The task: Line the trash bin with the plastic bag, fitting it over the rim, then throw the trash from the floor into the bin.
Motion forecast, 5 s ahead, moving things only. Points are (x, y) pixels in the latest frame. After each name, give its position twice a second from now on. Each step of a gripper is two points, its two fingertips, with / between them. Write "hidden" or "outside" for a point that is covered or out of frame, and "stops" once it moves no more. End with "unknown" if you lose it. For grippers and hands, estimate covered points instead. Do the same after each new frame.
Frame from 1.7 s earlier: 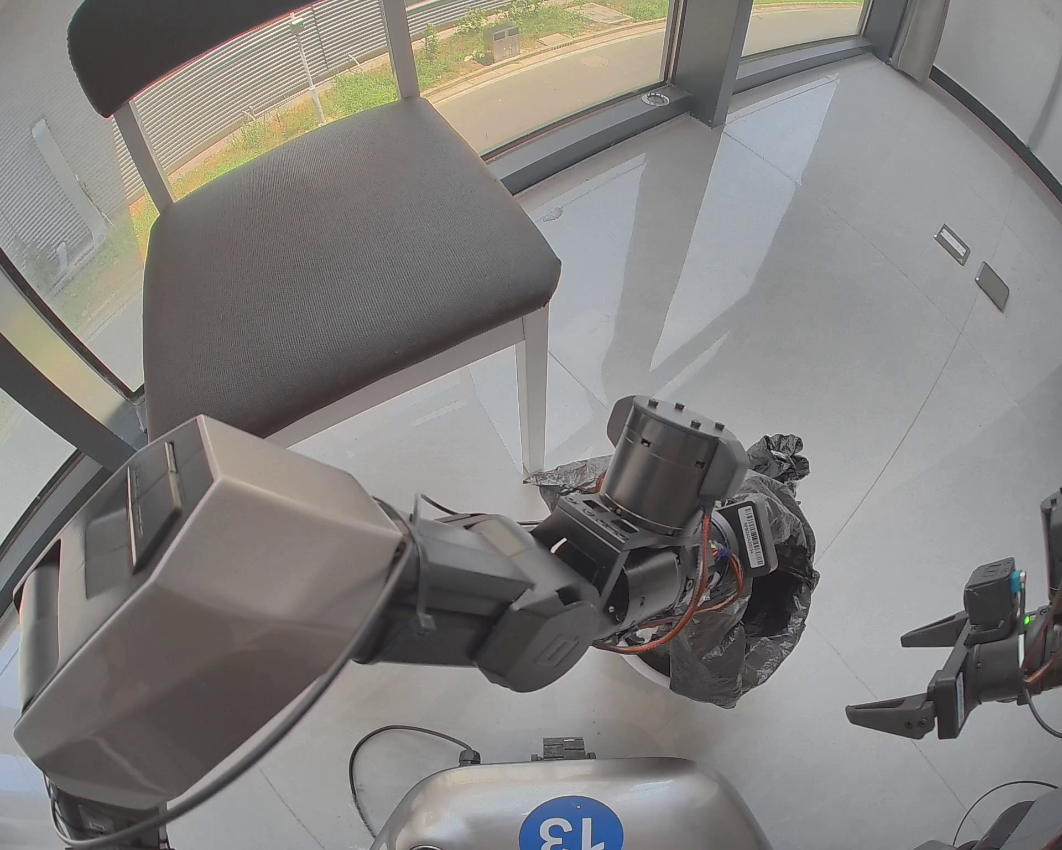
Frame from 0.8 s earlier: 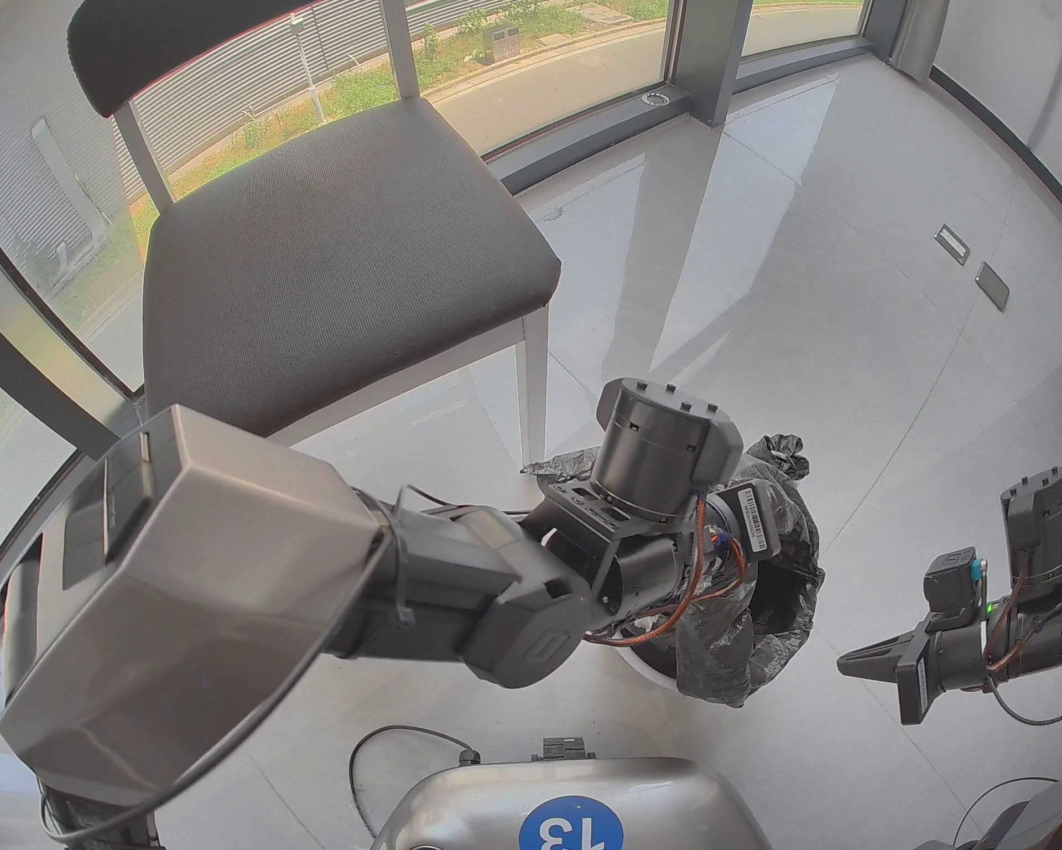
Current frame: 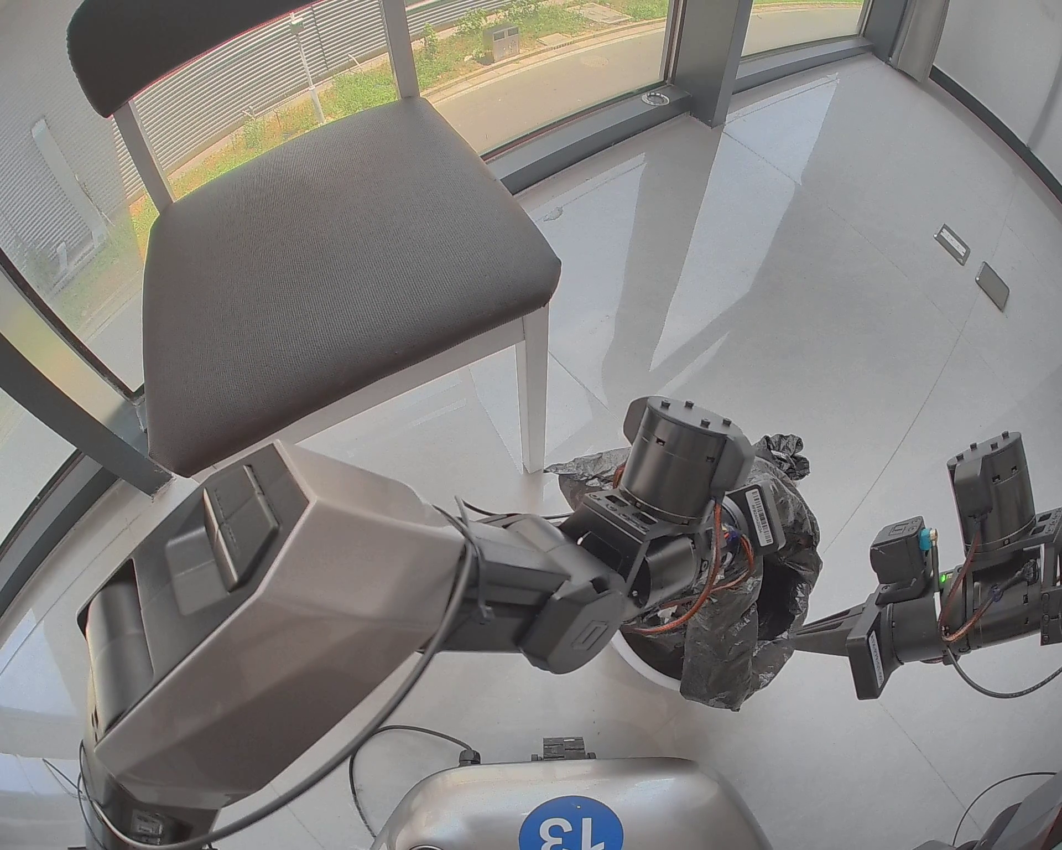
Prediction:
robot's left gripper: (756, 519)/(760, 518) (743, 517)/(748, 516) (745, 513)/(749, 512) (743, 501)/(747, 499) (746, 492)/(750, 490) (755, 495)/(759, 493) (757, 497)/(761, 495) (752, 497)/(762, 493) (705, 503)/(798, 469) (634, 491)/(734, 467) (603, 487)/(711, 482)
robot's right gripper: (791, 638)/(794, 635) (762, 657)/(764, 654) (739, 659)/(740, 656) (767, 643)/(769, 640) (734, 630)/(779, 586) (700, 601)/(763, 560) (713, 597)/(729, 586) (724, 599)/(727, 597) (729, 609)/(732, 607) (737, 612)/(740, 610) (741, 618)/(744, 616)

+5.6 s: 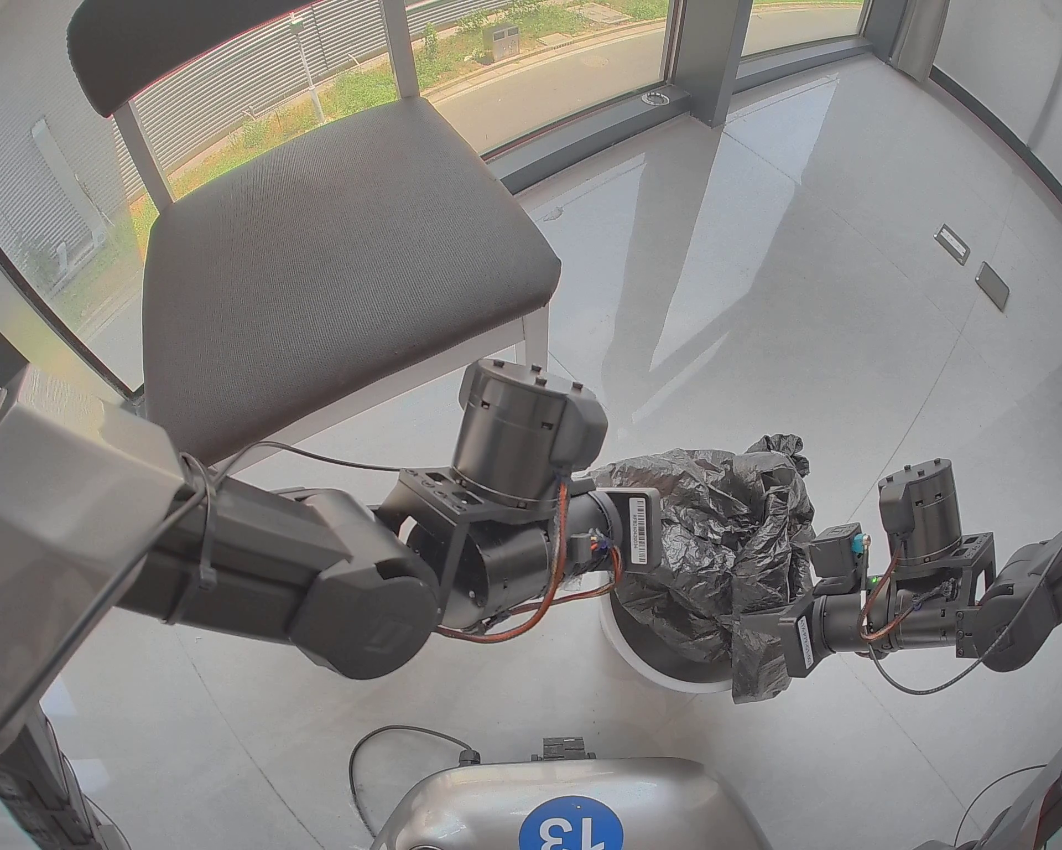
black plastic bin bag: (714, 564) (717, 564) (727, 568) (733, 568) (736, 568) (733, 569) (727, 571) (719, 576) (710, 578) (701, 581) (693, 583)
robot's left gripper: (636, 511)/(641, 511) (661, 533)/(666, 534) (677, 570)/(681, 571) (696, 581)/(700, 581) (707, 578)/(711, 578) (686, 589)/(690, 589) (649, 576)/(652, 576) (645, 533)/(649, 533) (624, 494)/(629, 494) (613, 494)/(618, 494) (606, 494)/(611, 493)
robot's right gripper: (743, 618)/(746, 616) (739, 618)/(742, 616) (742, 610)/(745, 607) (741, 615)/(744, 613) (736, 619)/(739, 616) (736, 622)/(739, 619) (730, 629)/(733, 627) (674, 608)/(677, 606) (604, 616)/(607, 613) (574, 590)/(577, 587) (558, 587)/(600, 559)

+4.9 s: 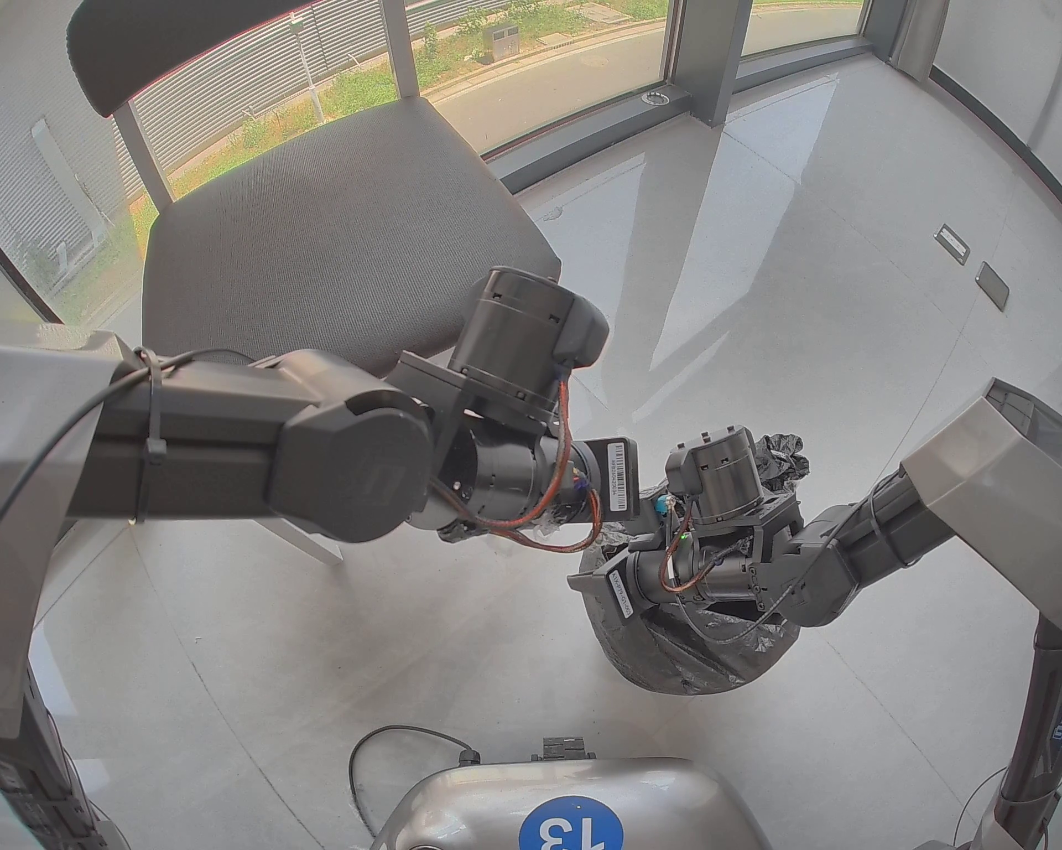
robot's left gripper: (605, 494)/(610, 494) (600, 499)/(605, 498) (585, 504)/(590, 503) (586, 498)/(591, 497) (585, 503)/(590, 503) (584, 517)/(589, 517) (592, 523)/(598, 523) stops
robot's right gripper: (571, 579)/(588, 568) (542, 585)/(609, 548) (494, 607)/(566, 566) (513, 632)/(582, 593) (588, 600)/(660, 559) (714, 542)/(768, 473) (712, 554)/(755, 475) (694, 598)/(733, 520) (688, 577)/(730, 501) (714, 535)/(715, 532) (700, 465)/(702, 463)

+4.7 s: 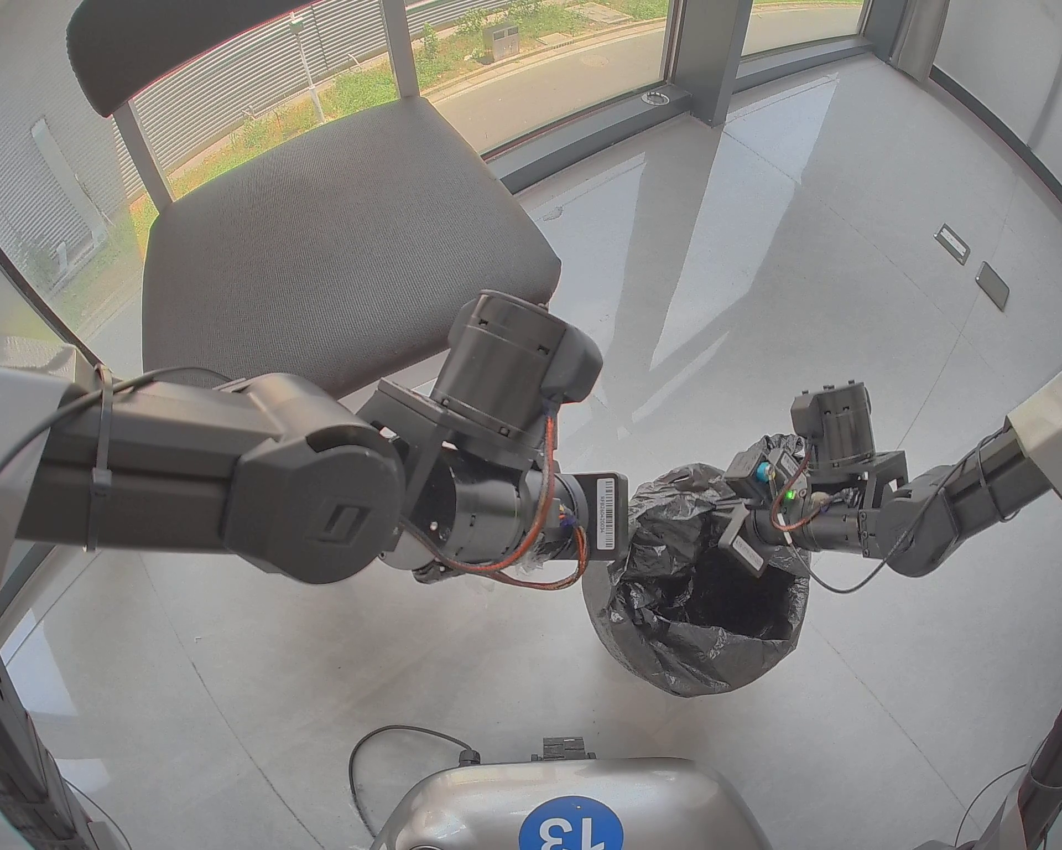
robot's left gripper: (594, 525)/(599, 525) (594, 527)/(599, 527) (588, 531)/(593, 531) (586, 525)/(591, 525) (582, 524)/(587, 524) (580, 524)/(585, 524) (582, 517)/(587, 517) (578, 507)/(583, 507) stops
robot's right gripper: (710, 511)/(712, 508) (686, 467)/(688, 464) (643, 508)/(701, 443) (691, 518)/(753, 456) (684, 615)/(748, 545) (695, 610)/(698, 606) (682, 628)/(685, 625) (657, 575)/(660, 573) (659, 596)/(661, 594) (660, 610)/(662, 608) (664, 601)/(667, 599)

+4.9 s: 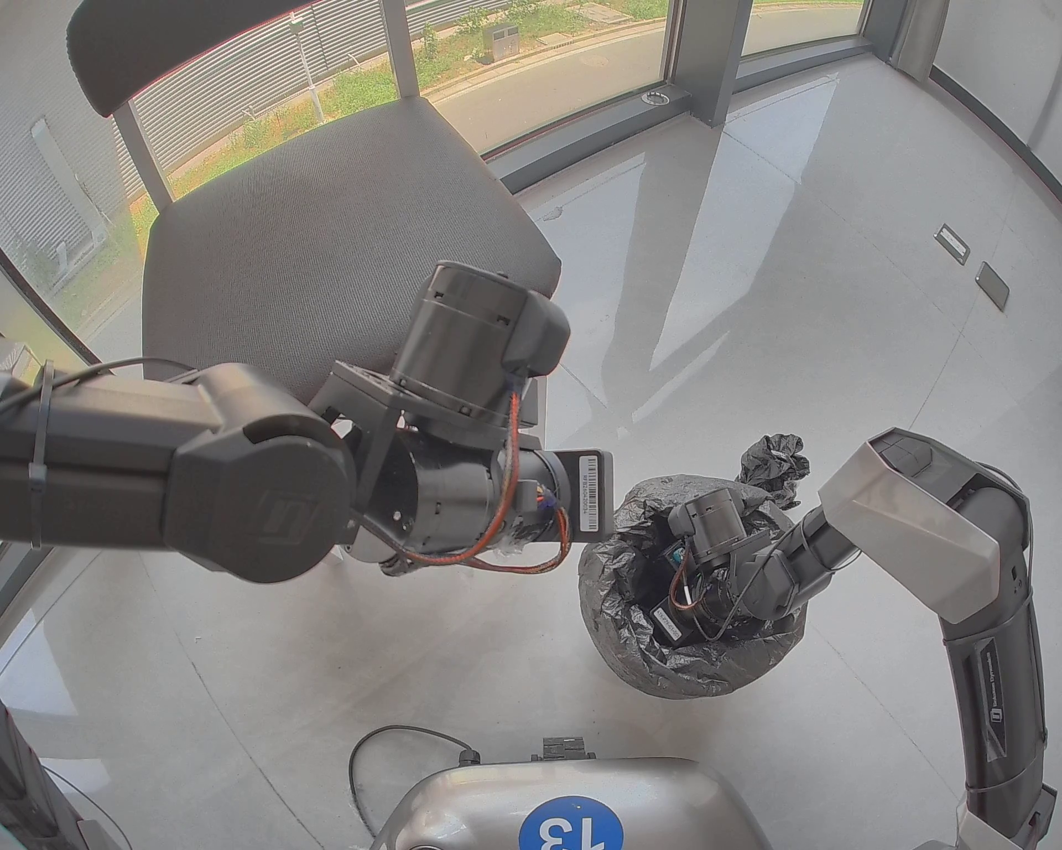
crumpled black plastic wad: (773, 470) hidden (773, 470) (773, 470) (773, 470) (772, 472) (798, 460) (830, 443) (853, 461) (846, 550) (821, 584)
robot's left gripper: (582, 500)/(587, 500) (578, 521)/(584, 522) (535, 539)/(540, 539) (476, 494)/(481, 495) (420, 472)/(425, 472) (361, 448)/(366, 448) (357, 446)/(362, 446) (371, 466)/(376, 467) (413, 525)/(417, 526) (444, 566)/(448, 567) (458, 556)/(462, 557)
robot's right gripper: (663, 607)/(665, 605) (684, 556)/(686, 554) (742, 476)/(749, 470) (803, 477)/(864, 430) (766, 443)/(823, 410) (738, 467)/(793, 439) (752, 480)/(757, 477) (810, 442)/(813, 441) (886, 397)/(889, 396) (853, 531)/(856, 528) (834, 571)/(836, 567)

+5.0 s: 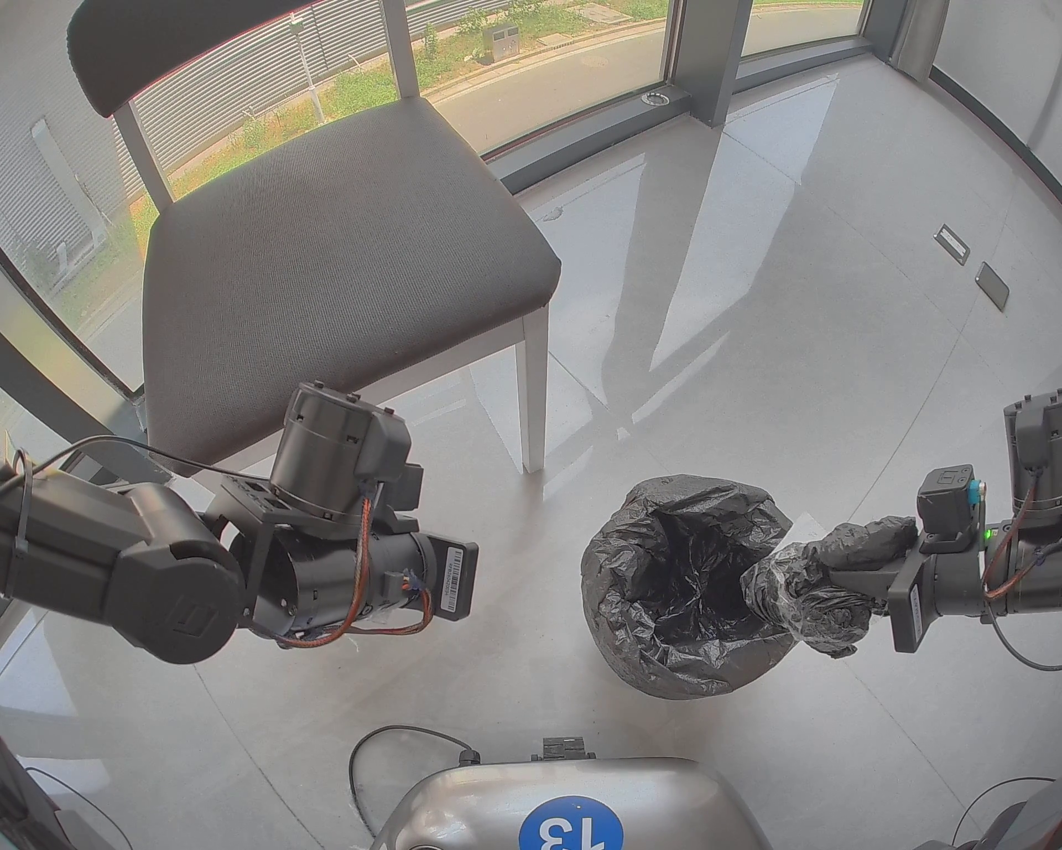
crumpled black plastic wad: (821, 584) (793, 574) (748, 579) (694, 577) (669, 594) stops
robot's left gripper: (458, 556)/(462, 557) (447, 529)/(476, 536) (408, 500)/(514, 522) (393, 484)/(499, 505) (378, 459)/(483, 475) (370, 462)/(473, 477) (363, 505)/(463, 532) (255, 516)/(360, 547) (27, 551)/(120, 608) outside outside/(15, 776)
robot's right gripper: (834, 571)/(836, 567) (800, 560)/(803, 557) (757, 569)/(760, 566) (687, 563)/(690, 560) (648, 591)/(650, 588) (639, 587)/(696, 546) (718, 562)/(779, 515) (884, 541)/(946, 500) (987, 630)/(1043, 587) (1006, 701)/(1060, 657) (1004, 703)/outside

